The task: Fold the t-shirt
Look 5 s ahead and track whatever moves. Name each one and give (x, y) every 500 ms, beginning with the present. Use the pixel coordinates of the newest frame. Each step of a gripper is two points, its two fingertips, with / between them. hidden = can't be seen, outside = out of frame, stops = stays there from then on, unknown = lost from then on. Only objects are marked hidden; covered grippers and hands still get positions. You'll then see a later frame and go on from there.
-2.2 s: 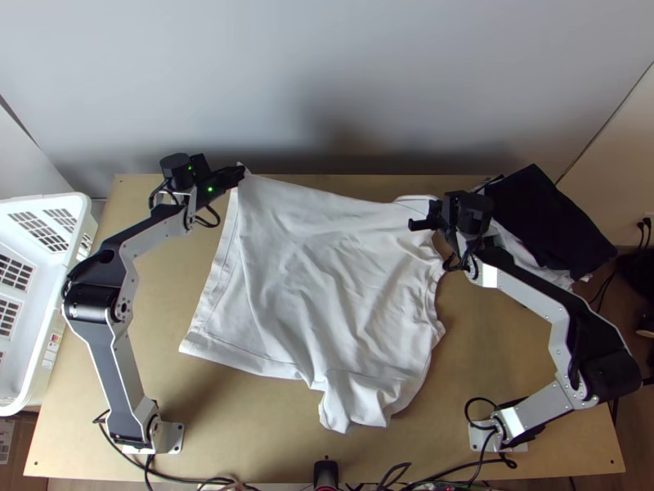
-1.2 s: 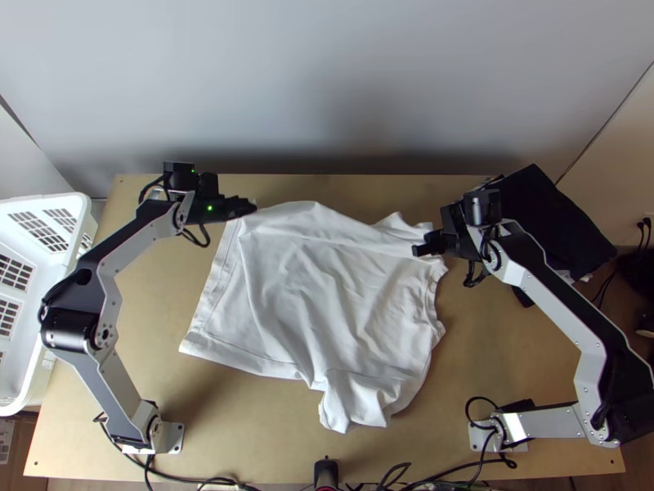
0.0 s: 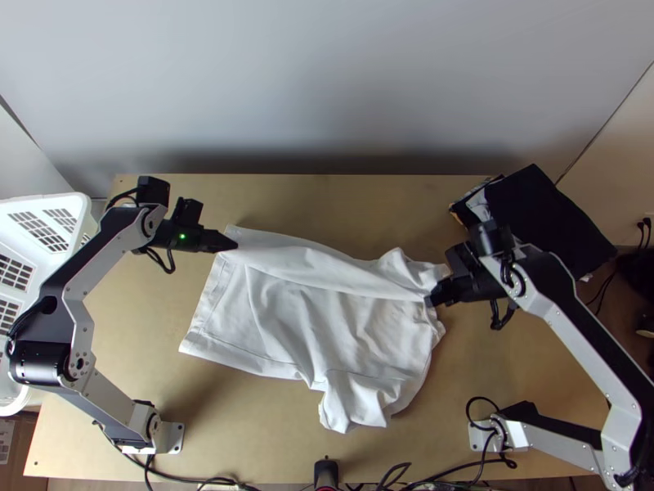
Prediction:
robot's left gripper: (236, 249)/(236, 249) (232, 264)/(232, 264) (232, 272)/(232, 272) (228, 273)/(228, 273) (229, 274)/(229, 274) (229, 274)/(229, 274) (228, 275)/(228, 275) (229, 275)/(229, 275) (226, 272)/(226, 272) (224, 274)/(224, 274) (221, 277)/(221, 277)
robot's right gripper: (429, 294)/(429, 294) (418, 331)/(418, 331) (410, 334)/(410, 334) (403, 314)/(427, 299) (390, 272)/(418, 270) (392, 278)/(402, 279) (395, 270)/(395, 269) (370, 327)/(370, 327) (355, 356)/(355, 356) (344, 378)/(359, 369) (345, 352)/(367, 337)

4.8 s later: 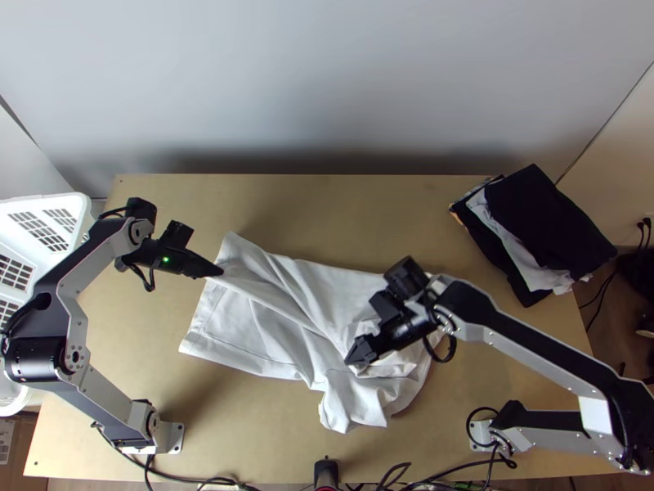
robot's left gripper: (221, 275)/(221, 275) (222, 288)/(222, 288) (219, 300)/(228, 314) (206, 294)/(220, 313) (201, 286)/(215, 303) (201, 285)/(216, 301) (176, 328)/(197, 330) (191, 345)/(204, 345) (202, 338)/(202, 338) (186, 318)/(186, 318) (176, 299)/(176, 299)
robot's right gripper: (341, 367)/(362, 356) (361, 361)/(380, 335) (373, 399)/(380, 360) (377, 419)/(371, 376) (369, 439)/(362, 401) (362, 406)/(362, 404) (361, 398)/(361, 396) (356, 395)/(356, 394) (360, 375)/(360, 373) (385, 391)/(386, 389) (386, 378)/(386, 377)

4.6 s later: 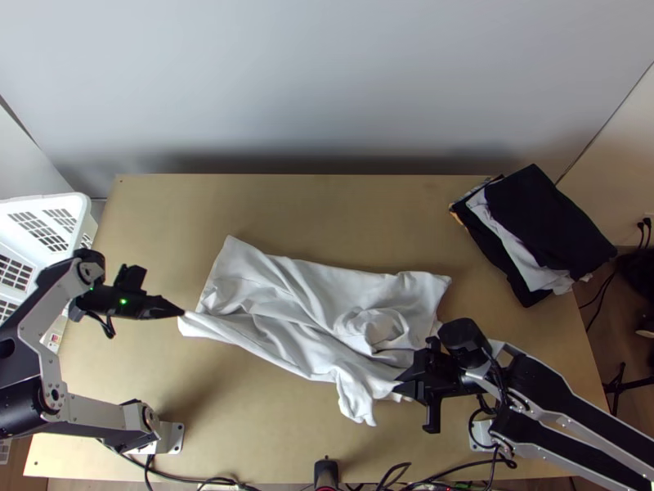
white t-shirt: (328, 320) (327, 315) (325, 310) (323, 307) (323, 305) (321, 301) stops
robot's left gripper: (183, 315)/(183, 315) (176, 297)/(176, 297) (173, 289)/(173, 289) (177, 282)/(177, 282) (189, 268)/(189, 268) (189, 261)/(189, 261) (190, 261)/(190, 261) (190, 264)/(190, 264) (188, 263)/(188, 263) (185, 261)/(185, 261) (183, 260)/(183, 260)
robot's right gripper: (387, 391)/(387, 390) (385, 372)/(386, 371) (387, 346)/(388, 345) (385, 322)/(386, 321) (386, 316)/(387, 315) (395, 298)/(395, 298) (405, 287)/(422, 283) (395, 283)/(415, 279) (376, 308)/(394, 306) (379, 302)/(398, 301) (379, 291)/(381, 291)

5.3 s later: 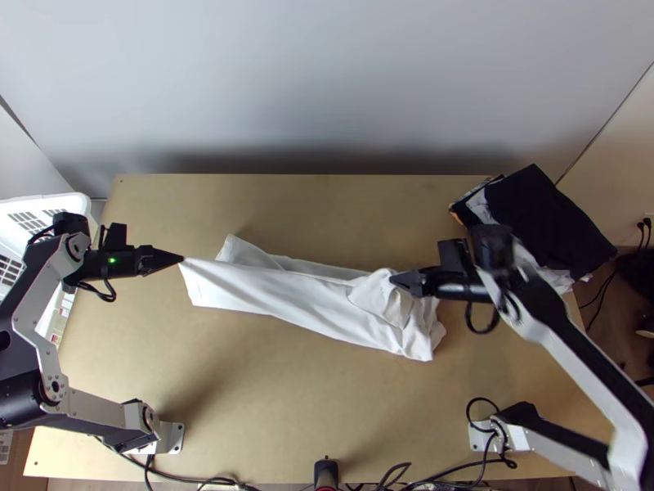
white t-shirt: (319, 299) (323, 303) (327, 308) (330, 312) (329, 311) (328, 306) stops
robot's left gripper: (183, 261)/(183, 261) (191, 258)/(191, 258) (203, 275)/(203, 275) (208, 291)/(208, 291) (206, 277)/(206, 277) (201, 269)/(201, 269) (202, 271)/(202, 271) (223, 263)/(223, 263) (236, 259)/(236, 259) (235, 259)/(235, 259) (227, 260)/(227, 260)
robot's right gripper: (386, 280)/(386, 280) (394, 313)/(394, 313) (387, 371)/(387, 371) (388, 375)/(388, 375) (392, 330)/(392, 330) (398, 296)/(398, 296) (416, 272)/(416, 272) (427, 271)/(427, 271) (433, 273)/(437, 275) (410, 235)/(428, 246) (325, 278)/(347, 289)

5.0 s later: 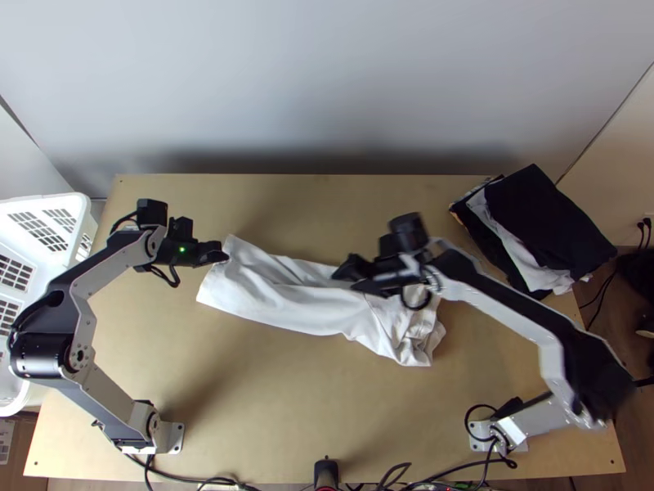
robot's left gripper: (227, 260)/(227, 260) (219, 257)/(222, 256) (194, 261)/(217, 250) (195, 288)/(214, 268) (218, 268)/(225, 258) (223, 254)/(223, 254) (219, 267)/(228, 249) (209, 278)/(226, 261) (226, 266)/(234, 259) (230, 243)/(230, 243) (242, 230)/(242, 230)
robot's right gripper: (325, 278)/(347, 289) (297, 298)/(320, 303) (295, 290)/(319, 292) (288, 280)/(312, 282) (285, 279)/(309, 281) (277, 283)/(301, 285) (271, 300)/(296, 303) (274, 306)/(298, 308) (279, 304)/(303, 307) (282, 300)/(306, 303) (305, 263)/(327, 270)

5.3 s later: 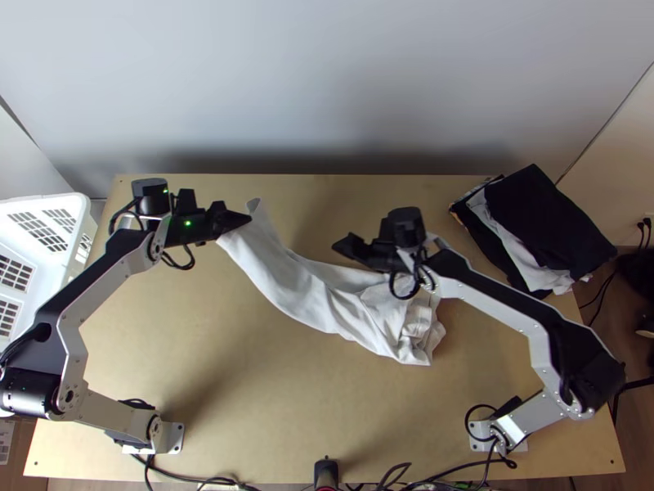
white t-shirt: (333, 292) (349, 296) (365, 301) (379, 306) (383, 312) stops
robot's left gripper: (251, 222)/(251, 222) (298, 234)/(298, 234) (345, 249)/(345, 249) (396, 275)/(396, 275) (434, 313)/(434, 313) (434, 326)/(459, 330) (413, 275)/(440, 269) (336, 259)/(364, 262) (307, 262)/(335, 265) (312, 269)/(339, 270) (306, 283)/(333, 278)
robot's right gripper: (327, 246)/(349, 256) (361, 228)/(380, 241) (399, 225)/(417, 241) (467, 233)/(482, 253) (485, 240)/(498, 261) (492, 233)/(505, 256) (483, 228)/(495, 250) (400, 261)/(418, 279) (375, 297)/(397, 319) (365, 329)/(392, 343) (390, 276)/(418, 291)

